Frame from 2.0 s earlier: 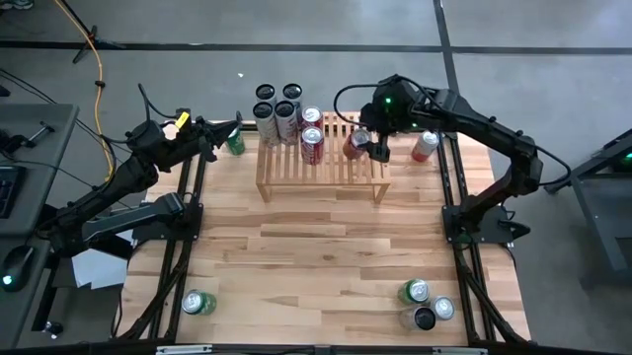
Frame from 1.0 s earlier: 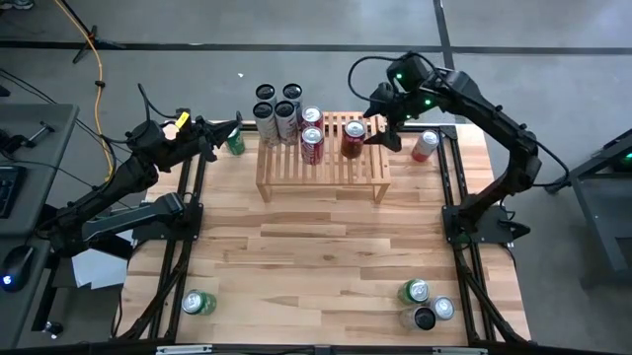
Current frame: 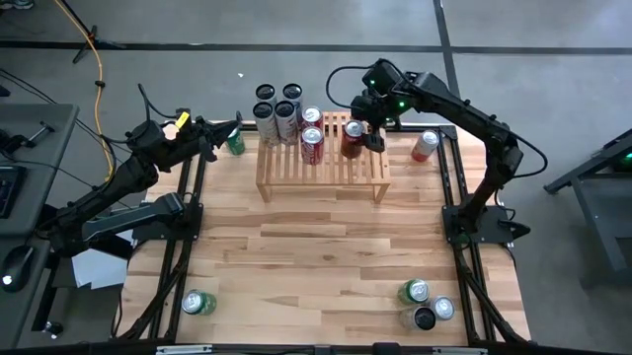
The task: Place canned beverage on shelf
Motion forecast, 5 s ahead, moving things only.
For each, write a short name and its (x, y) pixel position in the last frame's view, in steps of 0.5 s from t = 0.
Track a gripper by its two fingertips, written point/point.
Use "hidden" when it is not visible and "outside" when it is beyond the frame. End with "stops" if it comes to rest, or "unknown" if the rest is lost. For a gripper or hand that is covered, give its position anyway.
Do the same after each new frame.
red soda can: (353, 139) (349, 131) (347, 127) stops
robot's right gripper: (353, 144)/(353, 124) (346, 129)/(357, 115) (345, 119)/(363, 114) (340, 123)/(358, 118) (337, 123)/(357, 117) (337, 122)/(358, 115) (335, 121)/(359, 113) (333, 108)/(356, 96) (344, 112)/(357, 87) (367, 127)/(364, 101) (355, 128)/(349, 105)

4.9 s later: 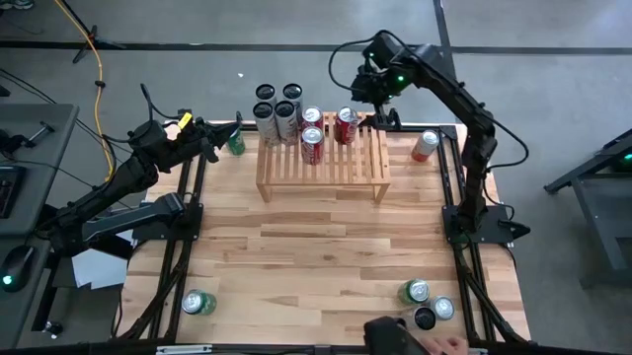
red soda can: (345, 126) (345, 126) (345, 127) (345, 127) (343, 128) (337, 108) (328, 95) (323, 98) (322, 103) (320, 108) (320, 113)
robot's right gripper: (358, 126)/(353, 102) (349, 135)/(341, 114) (346, 134)/(343, 113) (345, 134)/(344, 114) (348, 134)/(347, 117) (339, 107)/(344, 90) (325, 96)/(334, 84) (317, 104)/(327, 94) (317, 110)/(326, 100) stops

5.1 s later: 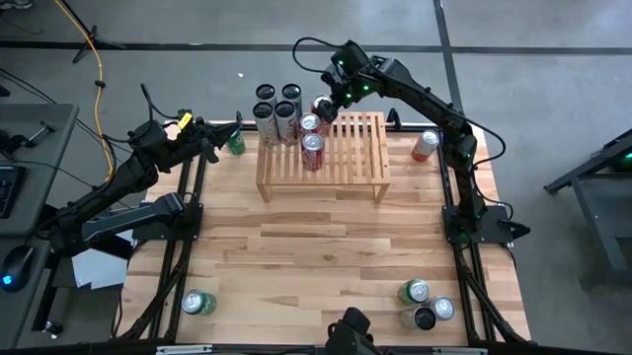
robot's left gripper: (239, 124)/(239, 124) (239, 124)/(239, 124) (239, 125)/(239, 125) (239, 124)/(239, 124) (239, 124)/(239, 124) (238, 124)/(238, 124) (240, 119)/(240, 119) (241, 120)/(241, 120) (241, 120)/(241, 120) (230, 119)/(237, 124) (211, 130)/(233, 137)
robot's right gripper: (315, 114)/(327, 102) (312, 104)/(323, 92) (317, 81)/(329, 68) (350, 104)/(355, 93) (343, 112)/(343, 112) (367, 140)/(367, 140) (354, 121)/(354, 121) (330, 116)/(330, 116) (337, 113)/(337, 113) (361, 115)/(361, 115) (360, 120)/(360, 120)

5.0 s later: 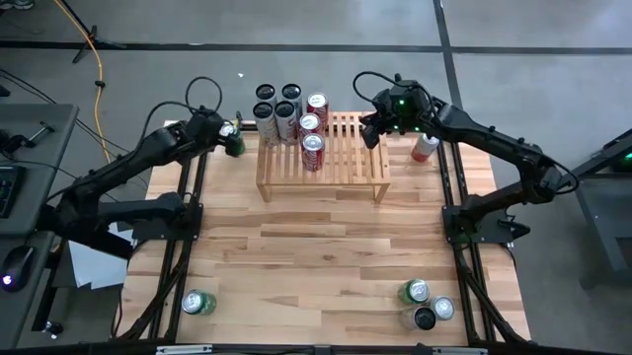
green soda can: (234, 140) (234, 140) (234, 140) (236, 139) (235, 141) (233, 151) (231, 161) (286, 181) (312, 190) (318, 192) (324, 193)
robot's left gripper: (211, 130)/(233, 137) (217, 136)/(239, 137) (222, 131)/(242, 133) (223, 135)/(244, 137) (219, 138)/(234, 139) (208, 156)/(221, 161) (222, 152)/(226, 161) (289, 168)/(284, 187) (303, 173)/(296, 195) (303, 173)/(296, 195) (320, 175)/(313, 198)
robot's right gripper: (360, 120)/(360, 120) (361, 122)/(361, 122) (361, 122)/(361, 122) (361, 122)/(361, 122) (361, 122)/(361, 122) (361, 122)/(361, 122) (356, 131)/(356, 131) (361, 144)/(361, 144) (352, 180)/(343, 170) (338, 193)/(323, 178) (334, 201)/(319, 187)

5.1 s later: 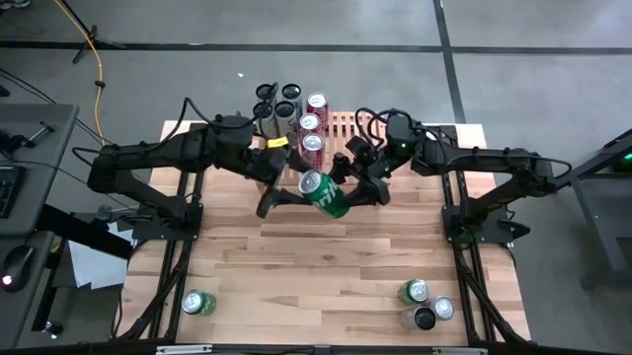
green soda can: (325, 193) (324, 190) (327, 185) (326, 187) (332, 187) (360, 180) (370, 172) (357, 146) (346, 145) (338, 148) (337, 151)
robot's left gripper: (320, 175)/(313, 197) (321, 171)/(314, 195) (320, 169)/(314, 192) (319, 174)/(312, 197) (313, 163)/(304, 193) (280, 142)/(280, 169) (275, 137)/(273, 156) (270, 125)/(268, 144) stops
robot's right gripper: (337, 207)/(319, 192) (332, 210)/(317, 193) (330, 210)/(315, 194) (329, 209)/(316, 194) (335, 203)/(322, 191) (366, 197)/(363, 182) (363, 176)/(363, 163) (347, 156)/(351, 144) (336, 154)/(341, 144) (328, 156)/(335, 144) (327, 160)/(336, 146)

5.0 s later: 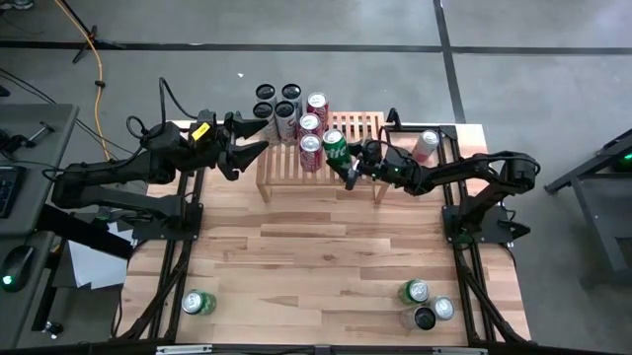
robot's right gripper: (327, 160)/(336, 146) (332, 163)/(341, 148) (334, 164)/(342, 149) (334, 166)/(342, 152) (334, 166)/(342, 151) (333, 168)/(342, 151) (344, 170)/(353, 150) (363, 163)/(371, 147) (365, 165)/(370, 148) (368, 161)/(368, 160) (357, 166)/(357, 166)

